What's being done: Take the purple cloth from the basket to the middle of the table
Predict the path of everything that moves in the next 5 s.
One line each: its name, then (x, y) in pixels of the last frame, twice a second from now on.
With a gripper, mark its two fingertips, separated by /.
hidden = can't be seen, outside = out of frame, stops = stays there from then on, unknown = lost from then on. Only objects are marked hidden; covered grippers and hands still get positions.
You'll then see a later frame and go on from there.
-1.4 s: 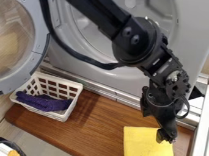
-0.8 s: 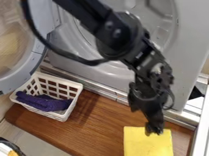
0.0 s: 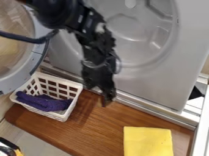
purple cloth: (45, 102) (45, 102) (45, 102) (45, 102) (44, 102) (45, 101) (46, 101) (54, 92) (73, 91) (102, 100) (113, 113)
black robot gripper: (104, 106)/(112, 100) (83, 107)/(92, 102) (63, 109)/(72, 105) (54, 110)/(63, 106) (52, 110)/(61, 106) (53, 108)/(62, 105) (56, 105)/(65, 103) (67, 93)/(78, 91) (87, 89)/(100, 88) (116, 100)/(130, 101) (127, 116)/(142, 122)

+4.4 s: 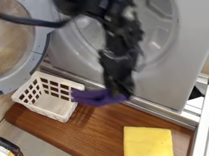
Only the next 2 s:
purple cloth: (100, 97) (111, 110) (110, 113) (112, 118) (112, 119)
black robot gripper: (114, 96)/(128, 96) (125, 113)/(140, 118) (124, 122)/(138, 126) (125, 128)/(136, 127) (127, 122)/(138, 119)

